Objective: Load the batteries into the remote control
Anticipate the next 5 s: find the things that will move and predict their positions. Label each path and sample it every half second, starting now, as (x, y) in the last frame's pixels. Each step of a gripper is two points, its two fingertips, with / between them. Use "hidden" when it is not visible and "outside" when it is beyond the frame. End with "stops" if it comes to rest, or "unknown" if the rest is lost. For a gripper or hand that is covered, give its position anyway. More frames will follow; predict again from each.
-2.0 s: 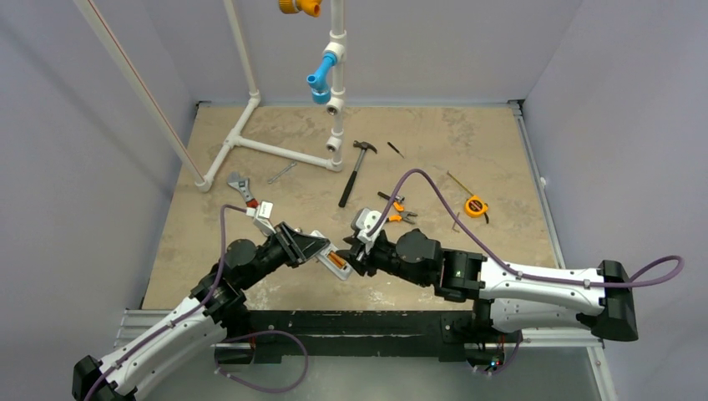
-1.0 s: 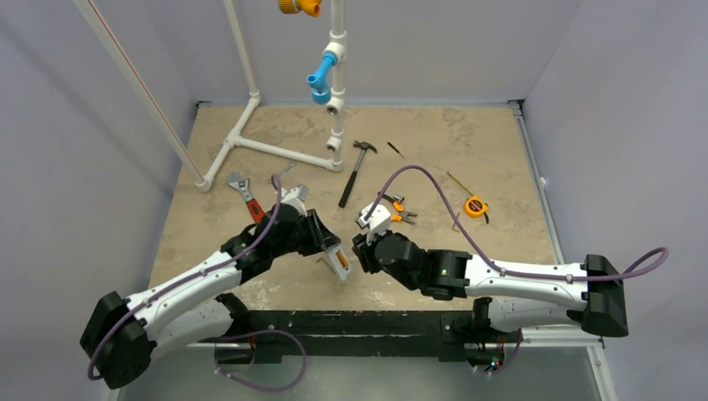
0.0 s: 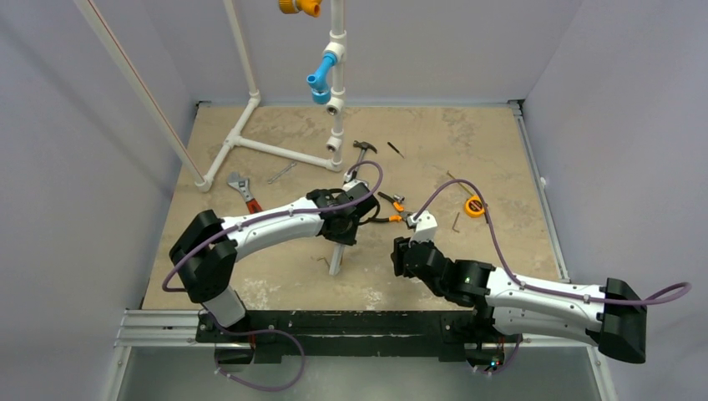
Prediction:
white remote control: (337, 253) (337, 251) (337, 250) (314, 249) (304, 253) (303, 255) (303, 256) (303, 259) (306, 261) (311, 260) (317, 261)
orange battery: hidden hidden (363, 267) (362, 268) (362, 268) hidden hidden hidden (353, 255) (346, 261) (344, 296)
orange battery: hidden hidden hidden hidden (310, 258) (309, 260) (308, 261) (307, 266) (309, 269) (314, 267) (319, 270)
robot's left gripper: (342, 238)/(348, 240) (352, 237)/(357, 240) (345, 233)/(350, 235) (316, 222)/(321, 224) (306, 238)/(311, 239) (307, 240)/(312, 241) (306, 242)/(311, 243) (307, 246)/(312, 248) (311, 251)/(315, 253) (316, 245)/(319, 247) (323, 248)/(326, 251)
robot's right gripper: (392, 255)/(405, 251) (394, 255)/(408, 251) (400, 256)/(412, 253) (384, 259)/(398, 258) (356, 258)/(369, 263) (362, 267)/(371, 271) (360, 266)/(367, 269) (366, 267)/(366, 267) (368, 267)/(368, 267) (347, 265)/(347, 265) (347, 301)/(347, 301)

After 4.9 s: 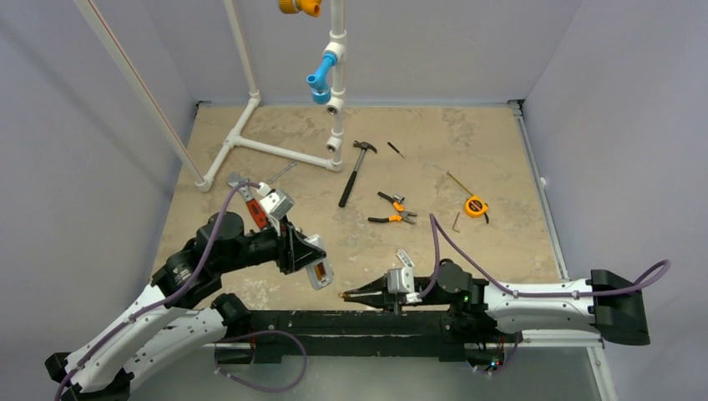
white remote control: (316, 261) (319, 260) (320, 263) (325, 256) (331, 233) (328, 234) (329, 234) (326, 231) stops
orange battery: (343, 295) (351, 302) (342, 270) (351, 237) (360, 218) (332, 230) stops
orange battery: (319, 270) (322, 269) (321, 271) (327, 264) (333, 240) (330, 241) (331, 240) (329, 236) stops
robot's left gripper: (323, 247)/(326, 251) (325, 246)/(327, 250) (324, 247)/(326, 251) (329, 242)/(331, 245) (334, 216)/(336, 217) (330, 217)/(333, 218) (330, 217)/(332, 217) stops
robot's right gripper: (345, 298)/(345, 298) (353, 304)/(353, 304) (343, 273)/(343, 273) (350, 238)/(350, 238) (363, 222)/(363, 222) (330, 231)/(330, 231) (333, 230)/(333, 230) (332, 234)/(332, 234) (331, 234)/(333, 232) (327, 238)/(336, 231) (333, 233)/(344, 225)

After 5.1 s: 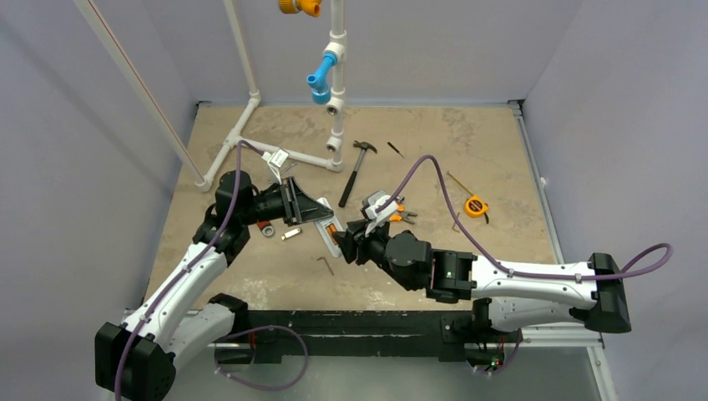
white remote control: (330, 228) (332, 234) (335, 246) (340, 252) (343, 249) (340, 248) (340, 246) (341, 244) (329, 235) (305, 229) (300, 241)
orange battery: (334, 231) (337, 239) (340, 250) (346, 255) (347, 253) (345, 251) hidden (361, 258) (368, 266) (371, 269) hidden
orange battery: (331, 234) (334, 241) (337, 251) (344, 256) hidden hidden hidden hidden hidden (310, 235) (306, 247)
robot's left gripper: (331, 212)/(332, 212) (329, 216)/(331, 215) (332, 225)/(335, 224) (339, 241)/(343, 240) (349, 234)/(354, 234) (341, 230)/(346, 231) (344, 229)/(349, 231) (347, 232)/(352, 234) (333, 210)/(339, 211) (306, 211)/(311, 213) (307, 224)/(312, 227)
robot's right gripper: (333, 232)/(344, 225) (348, 236)/(362, 227) (355, 243)/(372, 236) (385, 252)/(400, 248) (391, 254)/(408, 250) (396, 256)/(414, 253) (397, 257)/(415, 254) (403, 259)/(421, 257) (394, 266)/(410, 264) (370, 264)/(381, 269) (367, 260)/(377, 268)

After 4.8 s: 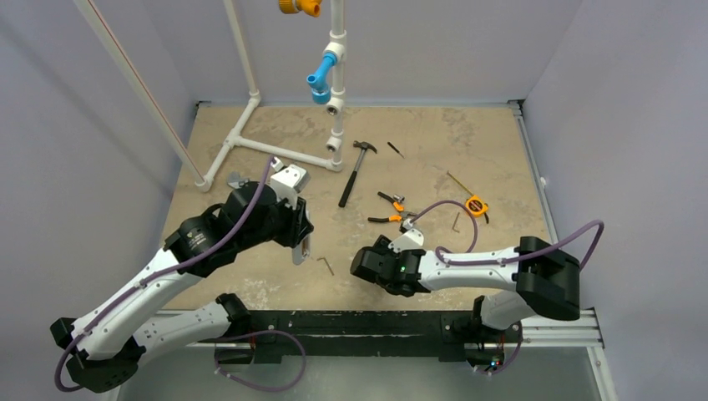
white remote control: (300, 240) (301, 243) (301, 240) (305, 241) (315, 244) (323, 249) (331, 255) (338, 255) stops
orange battery: hidden hidden hidden hidden (366, 265) (362, 278) (356, 290) (344, 276) (342, 262) stops
orange battery: (305, 246) (306, 248) (305, 248) (308, 248) (318, 252) (326, 257) (334, 264) (340, 263) stops
robot's left gripper: (307, 223)/(312, 226) (308, 227)/(313, 230) (307, 226)/(312, 229) (310, 227)/(314, 229) (321, 231)/(325, 233) (329, 233)/(332, 235) (337, 241)/(339, 243) (343, 240)/(345, 241) stops
robot's right gripper: (365, 260)/(376, 267) (371, 261)/(379, 267) (373, 264)/(377, 266) (378, 267)/(378, 267) (373, 253)/(373, 253) (356, 285)/(356, 285) (357, 295)/(357, 294) (344, 277)/(345, 276) (341, 265)/(341, 265) (344, 259)/(344, 258) (344, 260)/(344, 259)

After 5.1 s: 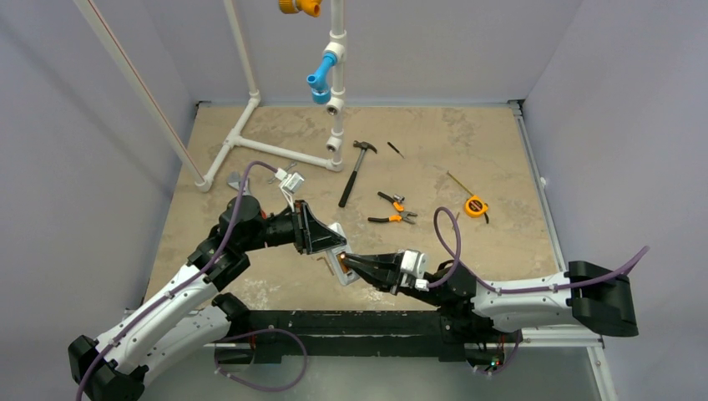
white remote control: (341, 255) (340, 250) (337, 249) (337, 248) (337, 248) (340, 249) (343, 253) (344, 259) (344, 264) (345, 269) (344, 272)
orange battery: (343, 258) (345, 255) (342, 254) (342, 254) (342, 254) (345, 255) (347, 259) (348, 264) (349, 269) (350, 274) (349, 278)
orange battery: (342, 264) (342, 259) (340, 257) (340, 257) (340, 257) (343, 258) (345, 261) (346, 266) (346, 271) (346, 276) (345, 279)
robot's left gripper: (343, 238)/(345, 239) (342, 234)/(344, 236) (340, 234)/(342, 235) (339, 233)/(342, 234) (340, 233)/(342, 234) (342, 234)/(344, 235) (344, 239)/(346, 239) (345, 244)/(347, 244) (347, 248)/(349, 249) (348, 253)/(350, 253) (348, 256)/(349, 256)
robot's right gripper: (344, 259)/(344, 259) (348, 257)/(348, 256) (342, 252)/(343, 251) (342, 250)/(342, 250) (342, 251)/(343, 249) (344, 253)/(346, 249) (345, 256)/(351, 246) (344, 263)/(353, 245) (343, 270)/(353, 246) (348, 278)/(354, 252) (368, 262)/(375, 240)

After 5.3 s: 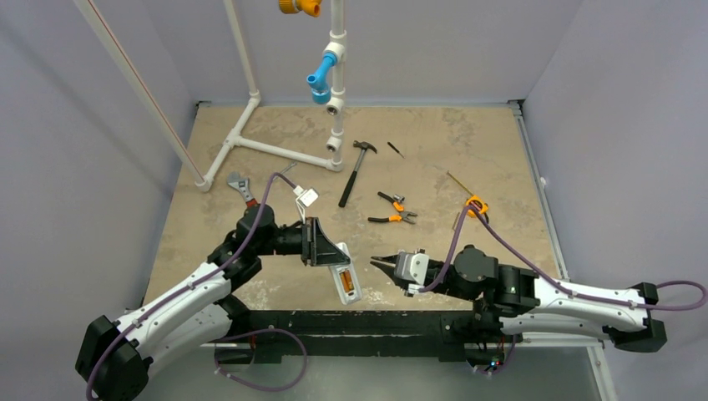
white remote control: (344, 274) (344, 280) (346, 284) (346, 286) (346, 287) (346, 288) (346, 290) (347, 289) (348, 285) stops
orange battery: (348, 280) (348, 287) (348, 290) (348, 292) (349, 294) (350, 295) (350, 296) (350, 295) (352, 292) stops
orange battery: (344, 281) (344, 288) (345, 291) (345, 294) (345, 295) (345, 296) (345, 297) (346, 296) (347, 293) stops
robot's left gripper: (348, 259)/(349, 259) (349, 265)/(350, 266) (350, 268)/(351, 269) (351, 270)/(352, 271) (351, 271)/(352, 272) (352, 272)/(352, 273) (352, 274)/(352, 274) (351, 274)/(352, 274) (352, 270)/(354, 270) stops
robot's right gripper: (369, 262)/(369, 261) (360, 281)/(360, 265) (349, 292)/(348, 278) (346, 294)/(344, 283) (346, 293)/(345, 286) (347, 292)/(346, 289) (347, 294)/(347, 291) (348, 293)/(348, 290) (349, 287)/(349, 285) stops

